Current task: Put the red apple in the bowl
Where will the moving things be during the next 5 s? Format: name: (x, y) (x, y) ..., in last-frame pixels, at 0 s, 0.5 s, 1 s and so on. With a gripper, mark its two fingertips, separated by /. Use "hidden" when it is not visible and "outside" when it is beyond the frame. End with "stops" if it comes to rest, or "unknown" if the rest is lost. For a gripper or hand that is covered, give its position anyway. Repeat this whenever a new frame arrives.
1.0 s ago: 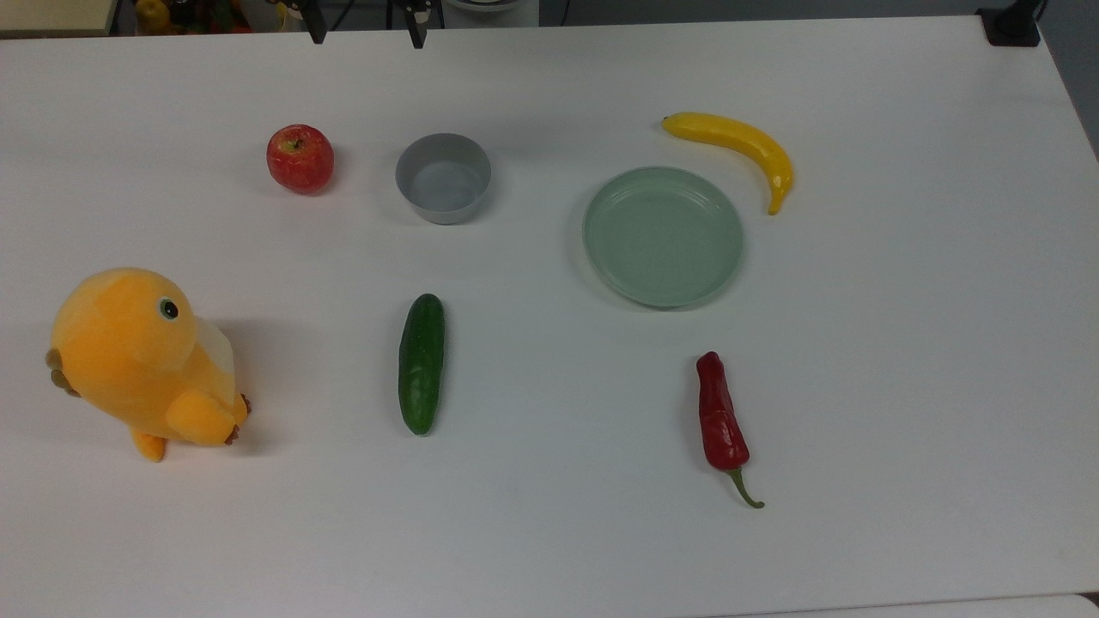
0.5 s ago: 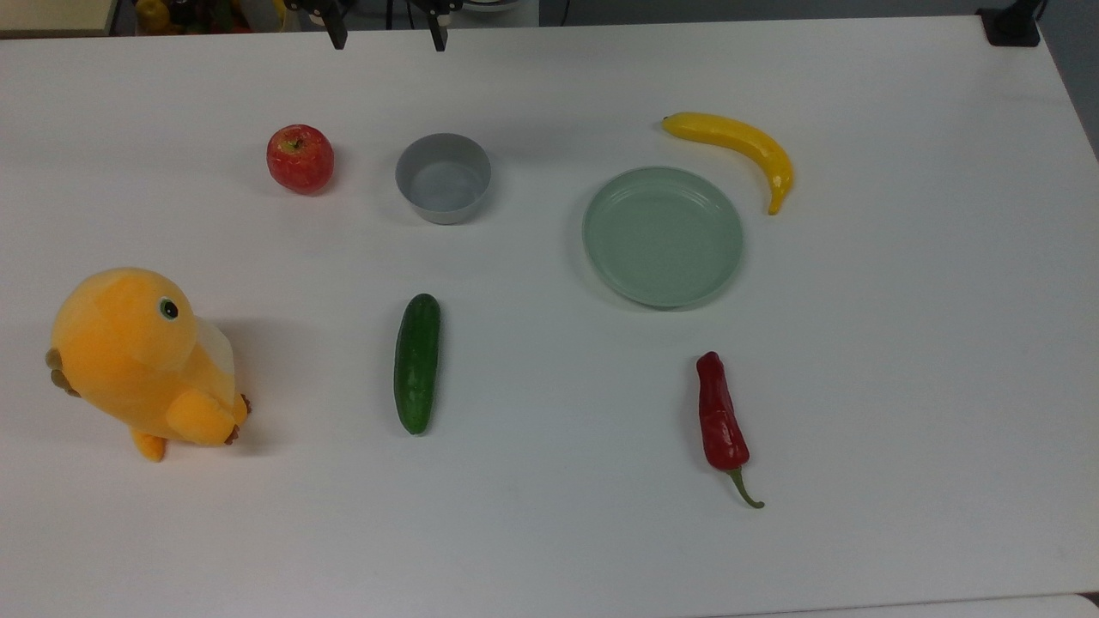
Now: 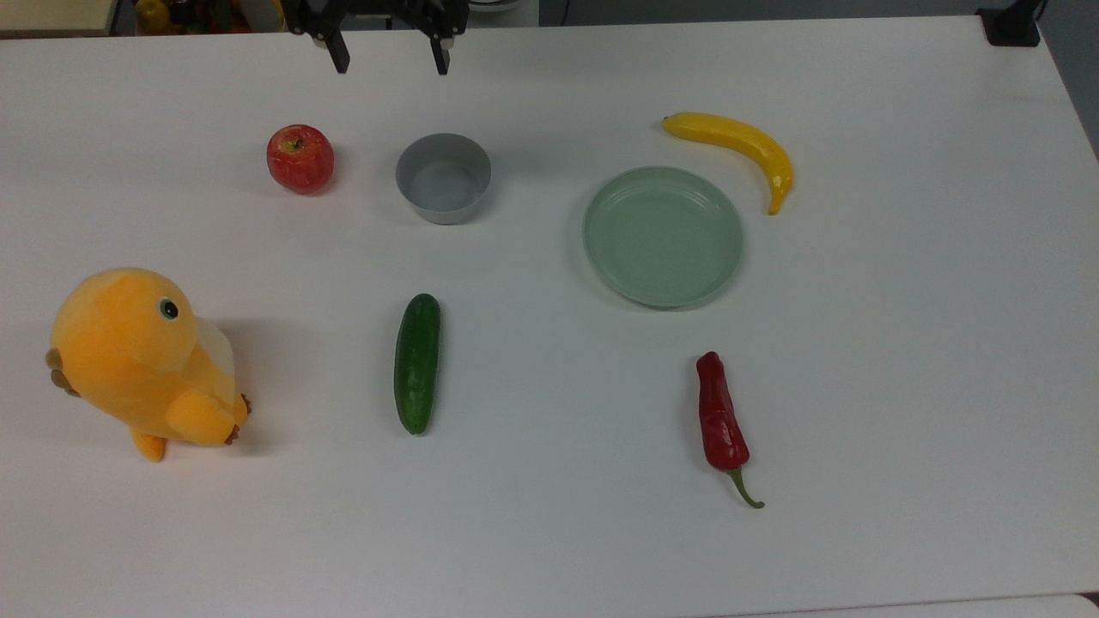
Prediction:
red apple: (300, 158) (300, 158) (300, 158) (300, 158) (300, 158) (300, 158) (290, 156) (285, 156) (270, 156) (318, 144) (404, 124)
gripper: (346, 64)/(437, 65) (348, 79)/(439, 80) (327, 98)/(413, 106) (263, 91)/(341, 106) (249, 129)/(322, 146) (255, 143)/(327, 158) (256, 144)/(324, 158) (260, 148)/(314, 158) (243, 147)/(300, 157) (282, 132)/(344, 139) (374, 113)/(434, 112)

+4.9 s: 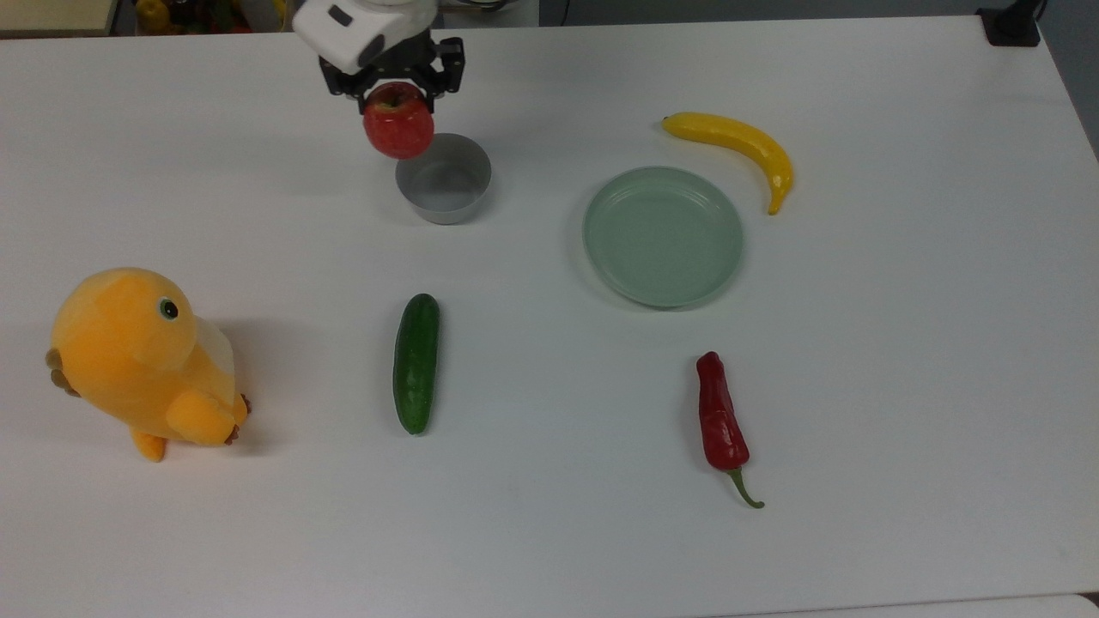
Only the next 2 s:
red apple: (398, 120) (425, 137) (444, 156) (455, 169) (455, 170)
gripper: (364, 113)/(424, 113) (394, 132)/(450, 129) (392, 151)/(464, 146) (368, 134)/(449, 131) (352, 73)/(443, 79)

